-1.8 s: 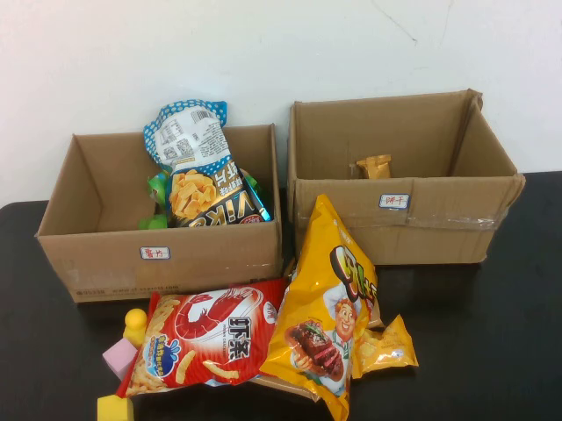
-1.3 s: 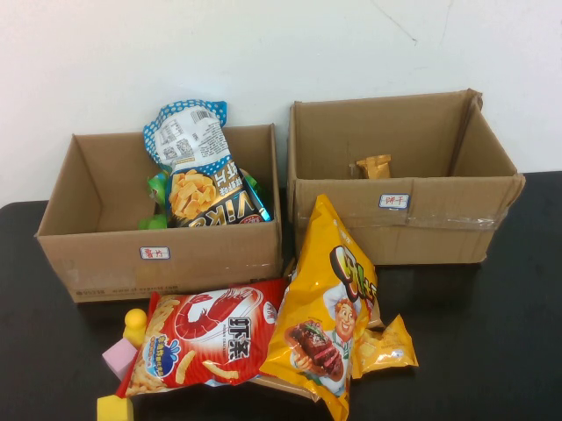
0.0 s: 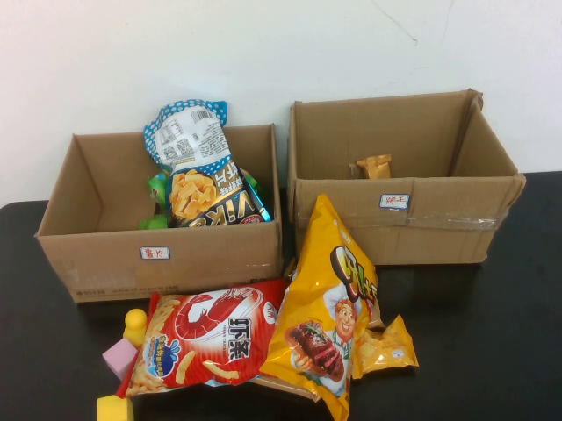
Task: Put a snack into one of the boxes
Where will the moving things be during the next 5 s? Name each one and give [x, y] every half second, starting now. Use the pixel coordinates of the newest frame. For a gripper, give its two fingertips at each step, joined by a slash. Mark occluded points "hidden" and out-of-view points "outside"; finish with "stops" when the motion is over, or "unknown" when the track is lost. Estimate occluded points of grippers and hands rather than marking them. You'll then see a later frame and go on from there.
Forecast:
red shrimp cracker bag: [205, 338] [205, 338] [205, 338] [205, 338] [205, 338] [205, 338] [205, 338] [205, 337] [203, 333] [203, 324] [206, 303]
robot's left gripper: outside outside outside outside [85, 394]/[85, 394] [231, 303]/[246, 306] [212, 316]/[264, 348] [186, 328]/[222, 376] [215, 341]/[240, 393] [208, 338]/[212, 344] [210, 315]/[213, 317]

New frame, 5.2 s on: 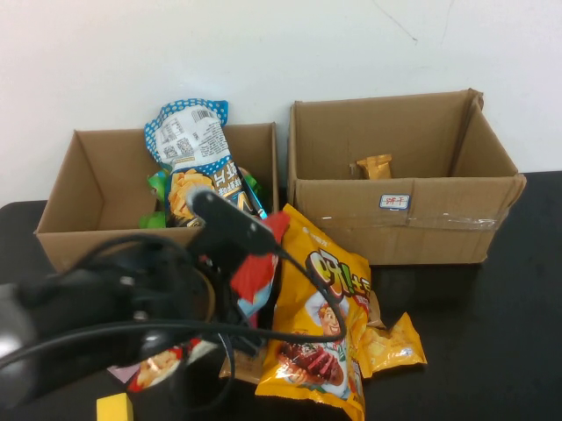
red shrimp cracker bag: [207, 291] [169, 123] [144, 154] [119, 186] [119, 186] [119, 186] [119, 186] [119, 186] [119, 186] [116, 187] [113, 188]
large yellow chip bag: [318, 318] [318, 318] [318, 318] [318, 318] [318, 318] [318, 318] [318, 318] [318, 318] [316, 319] [319, 324] [325, 332]
robot's left gripper: [213, 305]/[216, 307] [163, 130]/[167, 132] [112, 119]/[121, 122] [53, 89]/[80, 93] outside outside [29, 340]/[29, 340] [39, 336]/[39, 336] [39, 344]/[39, 344] [39, 344]/[39, 344] [40, 352]/[40, 352]
robot's right gripper: outside outside outside outside outside outside [546, 331]/[546, 331] [365, 310]/[407, 291] [289, 292]/[330, 282] [302, 329]/[333, 319] [321, 334]/[325, 333]

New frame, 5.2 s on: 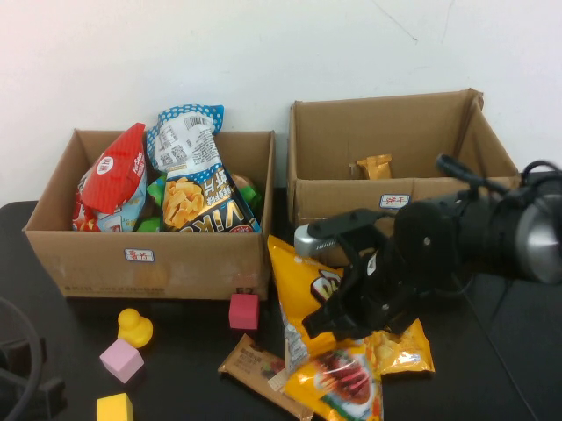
large yellow chip bag: [328, 335] [302, 282] [260, 237] [214, 193] [187, 168] [186, 169] [183, 168] stops
robot's left gripper: [40, 350]/[40, 350] [40, 349]/[40, 349] [40, 345]/[40, 345] [40, 334]/[40, 334] [40, 339]/[40, 339] [45, 346]/[45, 346] [46, 348]/[46, 348] [43, 349]/[43, 349] [41, 349]/[41, 349] [3, 334]/[3, 334] outside
robot's right gripper: [331, 329]/[332, 329] [326, 262]/[326, 262] [266, 103]/[266, 103] [173, 127]/[176, 123] [178, 144]/[181, 140] [167, 164]/[195, 132] [145, 163]/[146, 162] [195, 281]/[195, 280] [192, 237]/[192, 236] [285, 120]/[285, 119] outside

